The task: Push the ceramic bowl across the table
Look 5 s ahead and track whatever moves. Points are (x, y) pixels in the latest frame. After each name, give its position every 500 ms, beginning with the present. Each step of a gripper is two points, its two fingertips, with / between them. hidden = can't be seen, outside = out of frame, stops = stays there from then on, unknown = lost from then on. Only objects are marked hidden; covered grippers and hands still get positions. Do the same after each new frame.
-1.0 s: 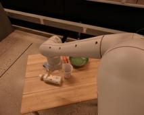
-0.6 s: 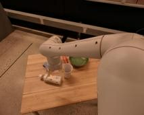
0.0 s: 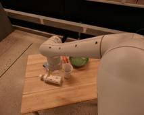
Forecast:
robot's right gripper: (50, 76)/(65, 74) (50, 76)/(65, 74) (51, 76)/(65, 74) (54, 71)/(68, 69) (61, 65)/(75, 63) (67, 66)/(80, 65) (80, 66)/(92, 66) (82, 66)/(94, 66) (87, 67)/(99, 68) (84, 66)/(95, 65) (79, 68)/(90, 67)

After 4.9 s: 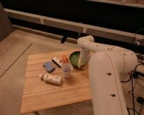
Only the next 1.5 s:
green ceramic bowl: (79, 59) (79, 59) (78, 59) (78, 56)
robot's right gripper: (79, 68)/(90, 66) (81, 71)/(92, 70) (80, 70)/(91, 69) (81, 66)/(91, 64)

